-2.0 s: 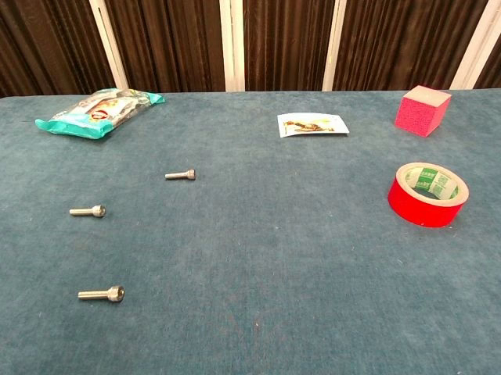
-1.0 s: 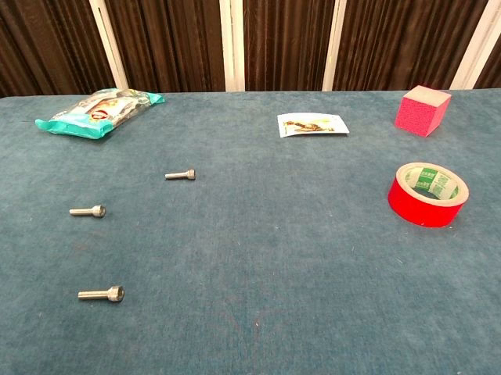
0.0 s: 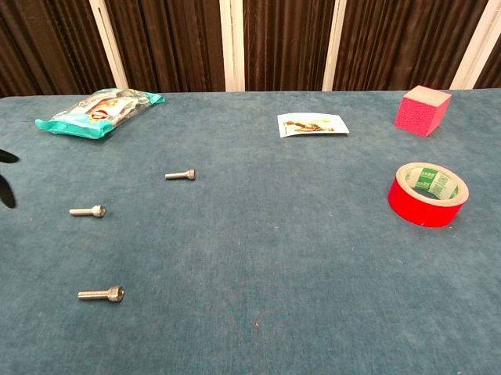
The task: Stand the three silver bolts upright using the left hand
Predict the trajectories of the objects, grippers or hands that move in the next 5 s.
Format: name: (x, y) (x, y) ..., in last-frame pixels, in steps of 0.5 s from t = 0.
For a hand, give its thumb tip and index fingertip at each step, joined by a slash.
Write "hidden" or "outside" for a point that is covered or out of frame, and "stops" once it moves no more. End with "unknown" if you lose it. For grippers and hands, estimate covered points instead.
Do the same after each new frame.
silver bolt: (102, 295) (102, 295) (102, 295) (102, 295) (102, 295) (101, 295) (99, 293) (88, 258) (95, 235) (121, 241) (135, 255)
left robot hand: (0, 252)/(13, 205) (40, 283)/(72, 239) (67, 300)/(89, 268) (78, 300)/(90, 281) (81, 301)/(91, 286) (85, 303)/(94, 290) (84, 293)/(91, 284) (74, 252)/(81, 245) (81, 229)/(89, 222) (112, 234)/(121, 228) (128, 247)/(136, 241)

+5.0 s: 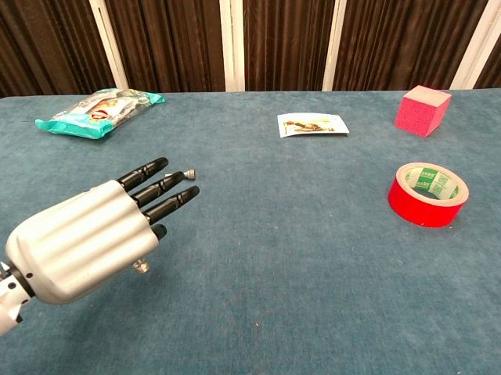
left robot hand: (128, 247)/(136, 241) (130, 253)/(139, 247) (126, 252)/(143, 246) (105, 229)/(133, 208) (64, 170)/(95, 119) (56, 180)/(73, 141) (67, 194)/(78, 169) (72, 207)/(81, 187) (75, 214)/(81, 201) (77, 215)/(81, 204) (78, 216)/(81, 206)

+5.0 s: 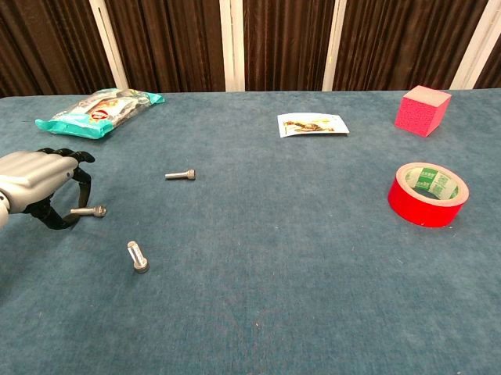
silver bolt: (89, 211) (87, 205) (72, 173) hidden hidden hidden hidden hidden hidden (56, 194) (56, 194)
left robot hand: (78, 216)/(81, 206) (75, 207)/(79, 199) (64, 170)/(71, 163) (61, 174)/(69, 169) (52, 188)/(59, 183) (48, 188)/(56, 183) (49, 191)/(57, 185) (48, 192)/(60, 186) (42, 188)/(70, 184) (65, 166)/(90, 145) (108, 160)/(119, 137)

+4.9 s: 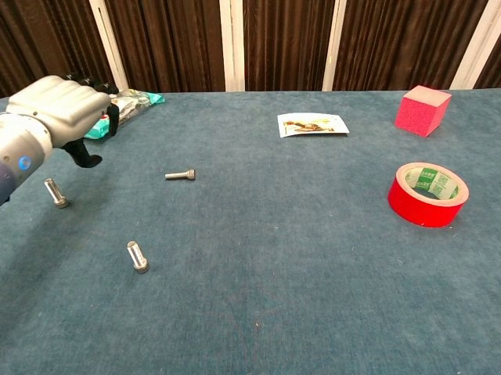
silver bolt: (181, 175) (181, 175) (181, 175) (181, 175) (181, 175) (181, 175) (181, 177) (179, 176) (176, 164) (170, 162) (169, 164)
left robot hand: (100, 159)/(113, 134) (139, 166)/(146, 146) (150, 167)/(158, 148) (156, 176)/(163, 157) (165, 181)/(171, 166) (171, 183)/(175, 170) (172, 182)/(174, 174) (170, 179)/(173, 172) (166, 163)/(171, 156) stops

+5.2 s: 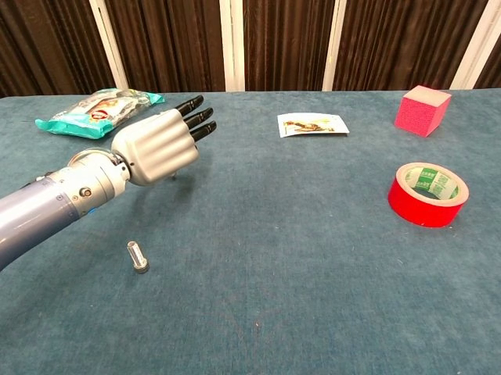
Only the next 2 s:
left robot hand: (164, 160)/(171, 155) (160, 162)/(181, 156) (165, 142)/(194, 127) (151, 104)/(170, 64) outside

